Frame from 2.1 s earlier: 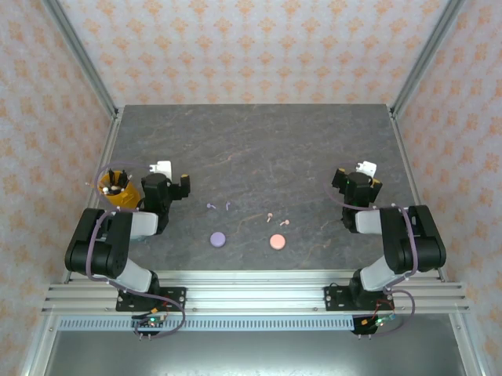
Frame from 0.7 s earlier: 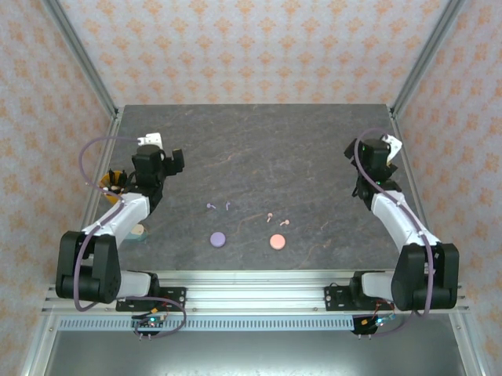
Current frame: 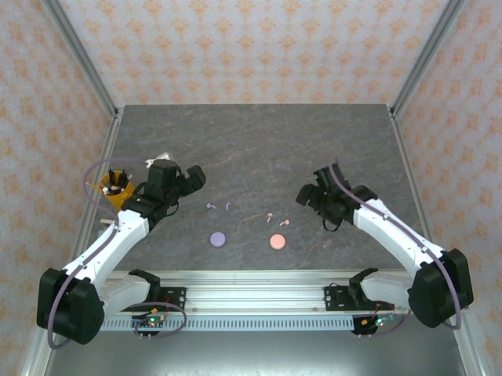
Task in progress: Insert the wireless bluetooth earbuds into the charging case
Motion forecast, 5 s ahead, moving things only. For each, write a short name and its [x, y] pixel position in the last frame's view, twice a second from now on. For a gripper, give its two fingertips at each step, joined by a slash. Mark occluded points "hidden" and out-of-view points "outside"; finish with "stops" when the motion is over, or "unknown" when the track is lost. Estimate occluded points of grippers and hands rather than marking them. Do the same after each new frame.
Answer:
pink charging case: [277, 242] [277, 242] [277, 242] [277, 242] [277, 242] [277, 242] [276, 242] [276, 242] [275, 242] [273, 220] [276, 191]
robot's left gripper: [173, 184]/[198, 173] [181, 185]/[205, 172] [191, 182]/[215, 170] [195, 184]/[219, 173] [197, 185]/[222, 174] [198, 185]/[222, 174] [198, 181]/[223, 171] [198, 181]/[223, 170] [199, 181]/[224, 171] [201, 181]/[225, 170] [212, 180]/[234, 170]
robot's right gripper: [304, 198]/[327, 211] [281, 205]/[306, 220] [271, 216]/[297, 229] [266, 233]/[292, 242] [266, 236]/[288, 243] [266, 236]/[287, 243] [269, 238]/[286, 244] [271, 239]/[285, 244] [271, 239]/[284, 243] [265, 221]/[277, 226] [273, 179]/[283, 187]

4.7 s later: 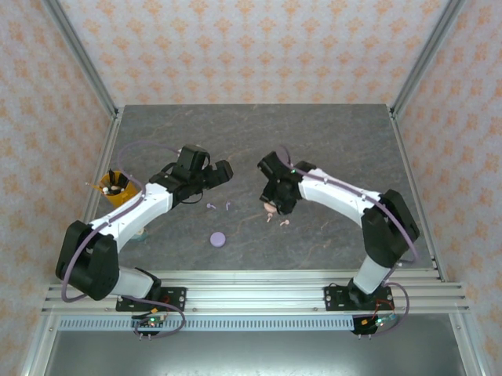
pink charging case: [271, 206] [278, 180] [276, 171] [273, 166] [271, 163] [270, 162] [270, 163] [270, 164] [270, 165] [271, 166] [272, 168]
robot's left gripper: [203, 182]/[227, 171] [221, 180]/[243, 170] [245, 178]/[262, 172] [258, 169]/[270, 165] [261, 169]/[271, 165] [264, 165]/[273, 162] [266, 165]/[273, 162] [267, 164]/[271, 163] [269, 165]/[272, 164] [270, 164]/[272, 164] [270, 171]/[273, 171]
robot's right gripper: [268, 201]/[279, 207] [276, 176]/[285, 183] [276, 167]/[284, 176] [269, 160]/[276, 169] [266, 158]/[272, 168] [266, 159]/[272, 169] [266, 159]/[271, 169] [266, 158]/[272, 168] [276, 144]/[285, 163] [296, 153]/[308, 167] [281, 159]/[291, 168]

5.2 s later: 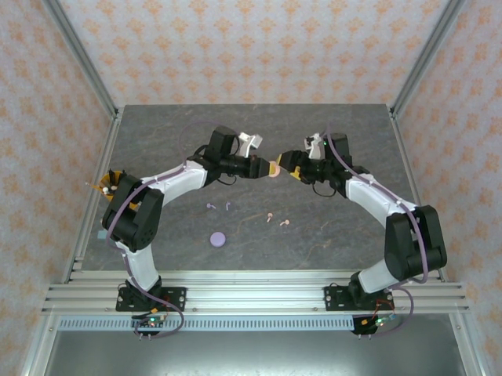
pink charging case: [273, 169] [271, 167] [270, 164] [271, 161] [272, 160] [272, 157] [271, 156] [272, 155] [276, 156] [279, 159] [275, 168]
robot's left gripper: [271, 170]/[273, 170] [269, 169]/[272, 169] [267, 166]/[270, 166] [269, 162]/[272, 162] [270, 161]/[272, 161] [271, 159]/[273, 159] [270, 158]/[272, 158] [269, 158]/[273, 157] [265, 157]/[274, 156] [255, 150]/[266, 151] [255, 168]/[265, 170]
robot's right gripper: [278, 162]/[287, 170] [279, 169]/[288, 176] [284, 162]/[291, 168] [278, 165]/[282, 169] [276, 163]/[280, 166] [276, 162]/[279, 165] [274, 160]/[276, 162] [275, 161]/[275, 161] [280, 163]/[280, 163] [286, 161]/[286, 161] [283, 169]/[283, 169]

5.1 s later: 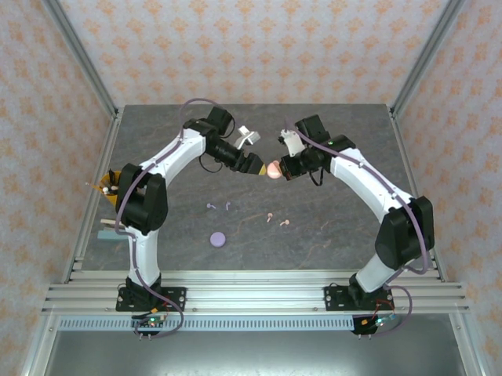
pink charging case: [275, 169] [269, 170] [265, 172] [264, 172] [264, 172] [264, 172] [263, 171] [258, 167] [250, 160] [245, 162] [241, 169]
robot's left gripper: [255, 172]/[264, 173] [260, 174]/[265, 175] [260, 178]/[265, 178] [262, 178]/[265, 178] [263, 179]/[265, 178] [264, 178]/[265, 178] [262, 178]/[263, 178] [256, 174]/[258, 175] [248, 157]/[252, 158] [244, 166]/[248, 168] [245, 167]/[249, 170]
robot's right gripper: [283, 170]/[283, 170] [276, 169]/[276, 169] [272, 171]/[272, 171] [271, 171]/[271, 171] [270, 172]/[270, 172] [270, 172]/[270, 172] [269, 172]/[276, 168] [286, 158]/[302, 156] [295, 173]/[311, 178] [291, 193]/[306, 200] [289, 203]/[304, 211]

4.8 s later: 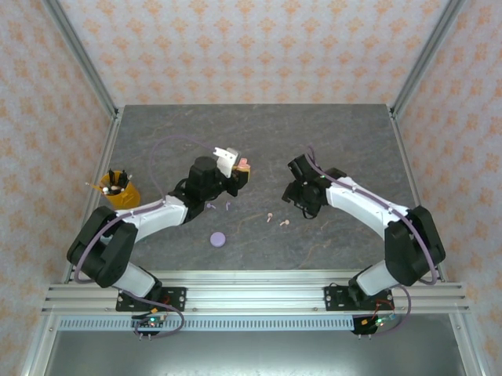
robot's right gripper: [289, 199]/[305, 207] [289, 201]/[304, 210] [286, 209]/[300, 218] [282, 213]/[295, 224] [277, 214]/[290, 226] [280, 210]/[291, 221] [280, 206]/[292, 218] [278, 215]/[288, 225] [280, 218]/[289, 226] [286, 219]/[292, 223] [285, 213]/[297, 221]

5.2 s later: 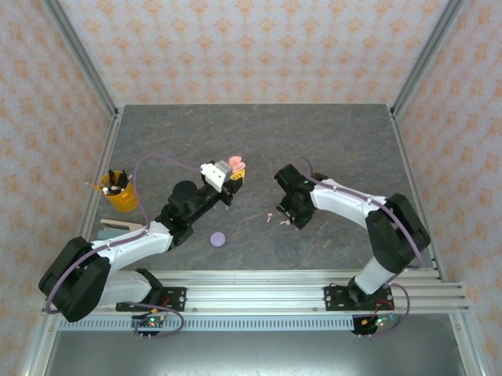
robot's right gripper: [285, 212]/[296, 222] [287, 217]/[295, 228] [283, 218]/[291, 230] [284, 218]/[290, 227] [283, 211]/[289, 218] [283, 208]/[294, 212] [277, 210]/[288, 207] [280, 220]/[289, 216] [282, 222]/[290, 218] stops

